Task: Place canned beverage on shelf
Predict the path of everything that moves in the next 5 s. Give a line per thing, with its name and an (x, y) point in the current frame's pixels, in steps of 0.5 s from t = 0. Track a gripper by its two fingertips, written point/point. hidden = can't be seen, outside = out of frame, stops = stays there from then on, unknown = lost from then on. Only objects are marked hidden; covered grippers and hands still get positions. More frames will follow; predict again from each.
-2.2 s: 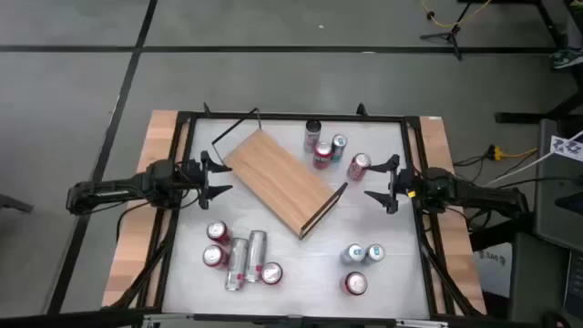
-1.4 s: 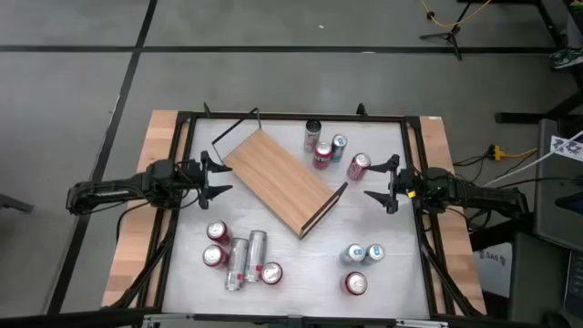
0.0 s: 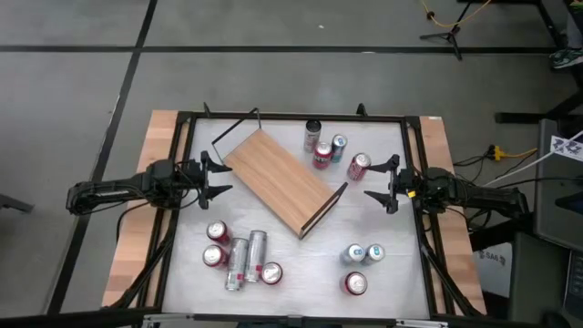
robot's right gripper: (364, 191)/(366, 169) (365, 193)/(364, 172) (378, 177)/(376, 158) (377, 156)/(383, 137) (360, 149)/(375, 133) (358, 159)/(373, 144) (354, 166)/(368, 149) (352, 169)/(366, 153) (352, 171)/(366, 155) stops

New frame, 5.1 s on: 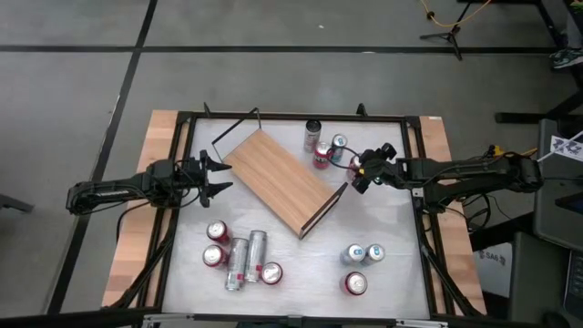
dark red soda can with white lettering: (356, 168) (351, 166) (344, 162) (336, 157) (330, 157) (326, 163) (325, 169) (323, 174) (321, 181) stops
robot's left gripper: (233, 169)/(233, 184) (232, 165)/(234, 180) (232, 165)/(234, 180) (232, 165)/(234, 180) (232, 165)/(234, 180) (232, 165)/(234, 180) (232, 165)/(234, 180) (232, 165)/(234, 179) (228, 157)/(231, 171) (232, 155)/(234, 169) (246, 155)/(248, 171)
robot's right gripper: (353, 168)/(363, 157) (349, 165)/(359, 153) (345, 154)/(356, 143) (338, 153)/(348, 141) (327, 156)/(337, 144) (325, 158)/(334, 146) (327, 168)/(337, 154) (320, 177)/(330, 163) (318, 182)/(327, 168) stops

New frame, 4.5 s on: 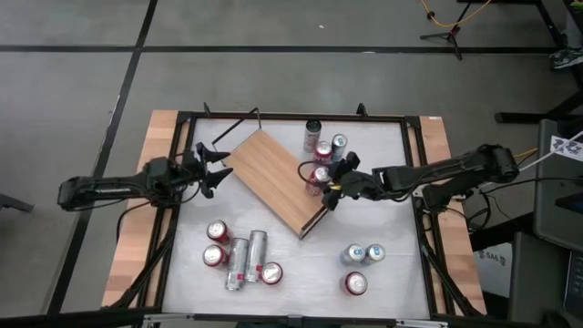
robot's left gripper: (232, 155)/(234, 169) (246, 155)/(248, 171) (267, 158)/(270, 174) (274, 160)/(278, 176) (274, 160)/(278, 176) (274, 160)/(278, 176) (279, 160)/(281, 176) (303, 167)/(304, 183) (303, 169)/(305, 185) (301, 165)/(304, 181) (300, 162)/(304, 177)
robot's right gripper: (315, 182)/(324, 168) (314, 183)/(322, 169) (314, 179)/(323, 165) (314, 181)/(322, 166) (313, 182)/(322, 168) (312, 184)/(323, 165) (314, 180)/(324, 159) (330, 167)/(341, 147) (328, 167)/(337, 147) (323, 171)/(332, 151) (324, 171)/(333, 152)

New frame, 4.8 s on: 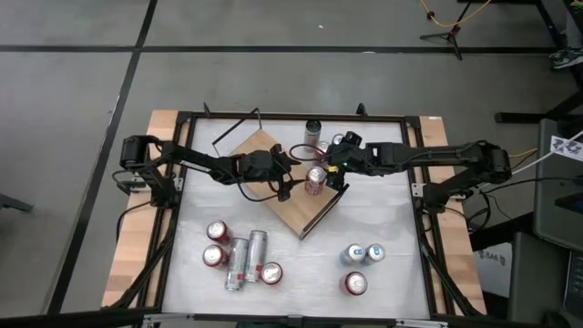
robot's right gripper: (323, 171)/(332, 151) (326, 168)/(334, 148) (328, 159)/(338, 139) (327, 158)/(337, 138) (326, 159)/(337, 139) (327, 160)/(337, 139) (326, 170)/(334, 149) (330, 173)/(337, 153) (332, 171)/(339, 150) (328, 165)/(335, 143) (322, 185)/(326, 161)

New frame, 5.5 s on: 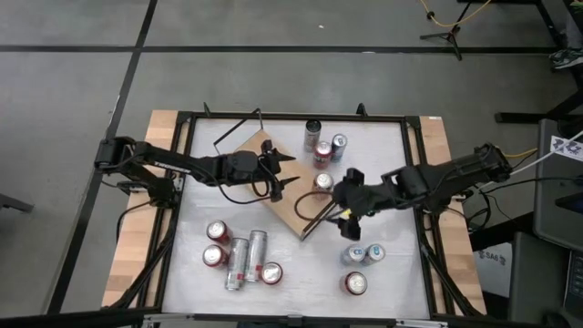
robot's right gripper: (327, 223)/(331, 198) (336, 262)/(338, 238) (342, 282)/(350, 264) (361, 282)/(377, 272) (360, 283)/(379, 273) (354, 284)/(375, 278) (348, 281)/(369, 276) (342, 277)/(363, 274) (342, 279)/(364, 276) stops

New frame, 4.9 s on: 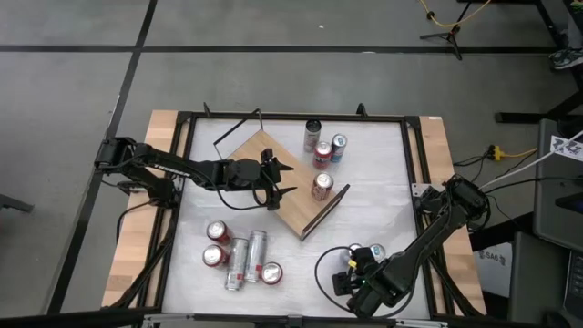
red soda can: (354, 283) hidden hidden hidden (308, 255) (296, 216) (289, 187) (289, 169) (289, 174) (289, 179) (289, 184)
robot's left gripper: (294, 170)/(296, 187) (294, 170)/(296, 187) (293, 168)/(296, 185) (290, 164)/(293, 182) (276, 159)/(279, 177) (271, 159)/(275, 177) (265, 160)/(268, 177) (261, 165)/(265, 181) (258, 169)/(264, 184) (259, 176)/(263, 192) (259, 191)/(261, 208)
robot's right gripper: (340, 281)/(362, 278) (344, 284)/(362, 281) (342, 286)/(360, 283) (329, 283)/(347, 275) (309, 264)/(322, 250) (293, 221)/(301, 202) (290, 187)/(295, 168) (290, 178)/(292, 159) (290, 187)/(291, 169) (289, 192)/(291, 174) (289, 191)/(290, 174)

